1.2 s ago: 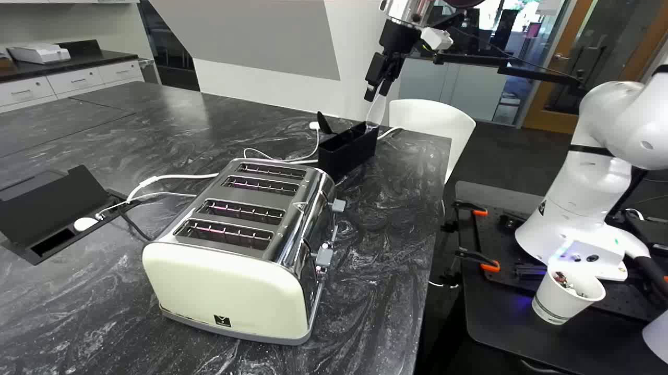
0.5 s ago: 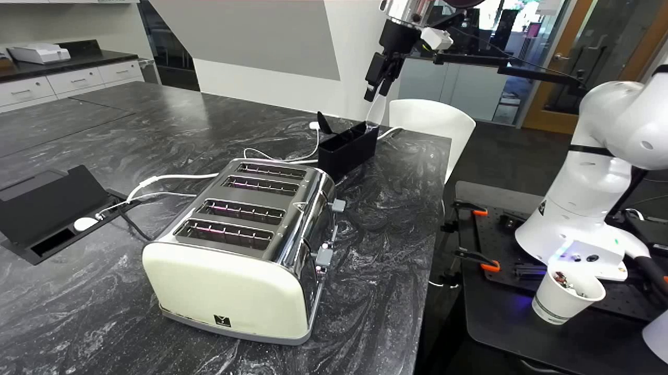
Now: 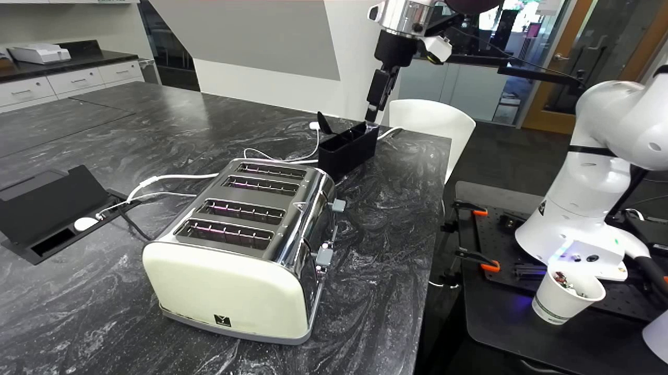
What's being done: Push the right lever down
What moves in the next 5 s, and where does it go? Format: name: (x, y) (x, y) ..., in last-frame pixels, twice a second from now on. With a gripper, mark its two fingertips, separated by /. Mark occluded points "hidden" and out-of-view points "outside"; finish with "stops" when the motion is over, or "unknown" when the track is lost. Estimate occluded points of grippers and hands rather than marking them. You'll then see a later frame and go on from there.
gray toaster lever: (338, 205) (338, 205) (338, 205) (338, 205) (338, 205) (338, 206) (338, 211) (337, 217) (337, 223) (337, 228) (337, 229)
gripper: (378, 109)/(370, 120) (379, 134)/(373, 152) (369, 159)/(366, 177) (350, 182)/(349, 185) (343, 195)/(343, 195) (343, 202)/(343, 202) (343, 207)/(343, 207) (338, 215)/(338, 215) (338, 222)/(338, 222) stops

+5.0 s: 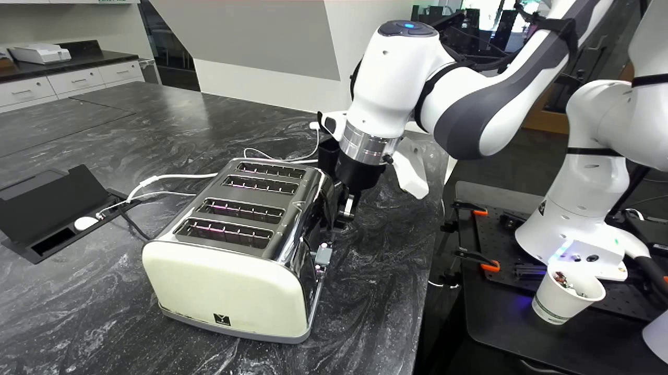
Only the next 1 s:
gripper: (338, 225)/(338, 225) (335, 217)/(335, 217) (333, 190)/(332, 190)

